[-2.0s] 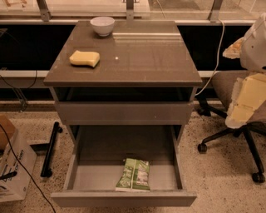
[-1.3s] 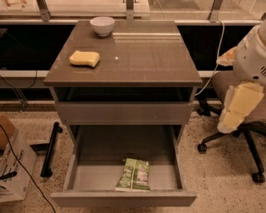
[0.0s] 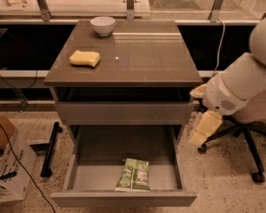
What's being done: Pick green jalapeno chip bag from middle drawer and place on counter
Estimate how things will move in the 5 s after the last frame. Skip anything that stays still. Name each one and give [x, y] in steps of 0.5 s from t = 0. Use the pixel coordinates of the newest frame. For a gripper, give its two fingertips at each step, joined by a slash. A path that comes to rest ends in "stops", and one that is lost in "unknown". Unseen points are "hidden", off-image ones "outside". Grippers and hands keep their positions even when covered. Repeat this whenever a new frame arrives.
green jalapeno chip bag: [134, 175] [134, 175] [134, 175] [134, 175] [134, 175] [134, 175] [134, 175] [134, 175] [134, 175] [131, 175] [128, 173]
robot gripper: [191, 144]/[191, 94] [180, 156]/[181, 111] [174, 161]/[177, 119] [169, 164]/[174, 125] [160, 168]/[168, 137] [154, 173]/[164, 146] [150, 178]/[163, 156] [144, 182]/[157, 164] [138, 187]/[151, 172] [134, 186]/[147, 173] [134, 182]/[142, 172]

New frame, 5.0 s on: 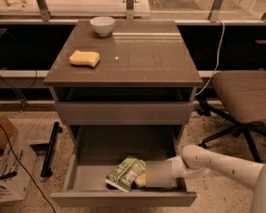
green jalapeno chip bag: [128, 173] [128, 173] [128, 173] [128, 173] [128, 173] [128, 173] [128, 174] [127, 175] [125, 175] [126, 173] [130, 168]
robot gripper: [134, 182]/[142, 172] [134, 175]/[139, 166] [134, 169]/[138, 161] [132, 167]/[137, 156] [126, 171]/[138, 155] [122, 170]/[134, 158] [119, 172]/[131, 162] [120, 172]/[129, 163] [123, 170]/[126, 164] [124, 167]/[126, 163] [130, 159]/[133, 155]

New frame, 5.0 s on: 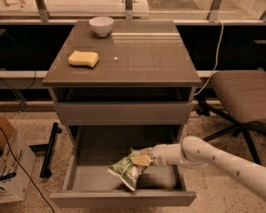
green jalapeno chip bag: [130, 168] [141, 156] [152, 143] [160, 114] [164, 94] [163, 90] [160, 75] [156, 50] [153, 31] [153, 65] [153, 65]
robot gripper: [130, 159]/[133, 155] [143, 147]/[146, 141] [155, 132]/[158, 124] [161, 102]/[164, 93] [166, 81]/[170, 72] [165, 78]/[168, 69] [162, 64]/[166, 55] [158, 38]/[162, 29] [155, 20]/[159, 10] [149, 33]/[163, 2] [151, 42]/[171, 0]

